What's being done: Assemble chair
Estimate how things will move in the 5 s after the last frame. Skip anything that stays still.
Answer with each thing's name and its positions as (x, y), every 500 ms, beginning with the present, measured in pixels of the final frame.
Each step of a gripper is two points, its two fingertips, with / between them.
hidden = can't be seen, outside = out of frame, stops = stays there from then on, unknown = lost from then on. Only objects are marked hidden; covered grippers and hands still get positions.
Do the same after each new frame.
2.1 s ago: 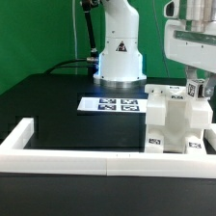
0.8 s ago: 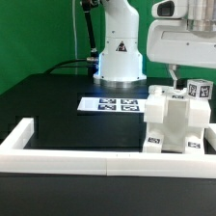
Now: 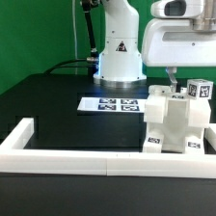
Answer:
gripper: (181, 91)/outside (184, 92)/(213, 91) (190, 91)/(207, 91) (190, 91)/(207, 92) (191, 90)/(207, 93) (182, 86)/outside (176, 71)/(213, 73) (175, 72)/(212, 75) (170, 68)/(206, 68) (165, 64)/(199, 62) (162, 65)/(196, 63)

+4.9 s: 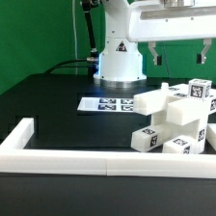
white cube nut with tags: (200, 89) (200, 89) (200, 89) (200, 89) (200, 89) (199, 90) (195, 90) (192, 90) stops
gripper: (162, 64)/(196, 63) (155, 69)/(186, 68) (148, 75)/(179, 74) (141, 81)/(170, 81) (141, 88)/(169, 88) (146, 91)/(175, 91) (154, 92)/(184, 91) (160, 91)/(190, 90) (155, 82)/(184, 81) (154, 83)/(184, 81) (155, 93)/(184, 92)

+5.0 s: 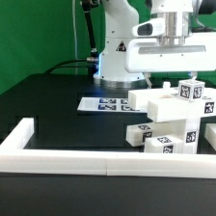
white cube nut with tags: hidden hidden hidden hidden hidden (162, 88) (164, 77) (168, 68) (169, 65) (170, 66) (169, 69)
gripper: (155, 93)/(184, 92) (153, 103)/(181, 104) (156, 112)/(184, 112) (154, 116)/(182, 117) (161, 116)/(173, 116) (155, 103)/(167, 104) (157, 78)/(170, 78) (162, 71)/(175, 70) (160, 67)/(174, 66) (162, 67)/(177, 67) (159, 74)/(174, 73)

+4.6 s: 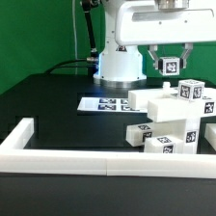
white cube nut with tags: (170, 66) (169, 70) (168, 74) (166, 78) (165, 78) (165, 78) (165, 78) (165, 78) (166, 78) (167, 78) (168, 79)
gripper: (162, 68)/(177, 68) (159, 75)/(173, 74) (159, 78)/(173, 78) (158, 81)/(172, 81) (158, 82)/(172, 82) (158, 82)/(172, 82) (158, 82)/(172, 82) (158, 82)/(172, 83) (160, 82)/(172, 83) (160, 81)/(174, 83) (153, 80)/(185, 83)

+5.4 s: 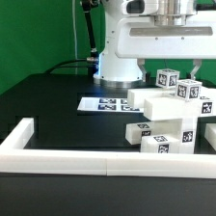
gripper: (151, 81)/(186, 82) (151, 83)/(184, 81) (152, 83)/(181, 81) (160, 83)/(173, 81) (159, 82)/(173, 82) (159, 82)/(173, 83) (161, 82)/(173, 83) (154, 81)/(180, 84) (152, 81)/(186, 83) (151, 82)/(184, 82) (152, 83)/(182, 81)

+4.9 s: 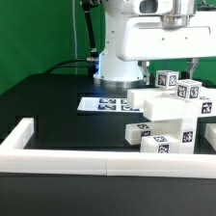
gripper: (152, 83)/(183, 81) (157, 83)/(177, 81) (160, 83)/(172, 82) (159, 83)/(173, 83) (160, 82)/(173, 83) (156, 82)/(178, 84) (151, 82)/(185, 83) (149, 83)/(182, 82) (152, 84)/(179, 81) (155, 84)/(174, 81) (159, 83)/(171, 82)

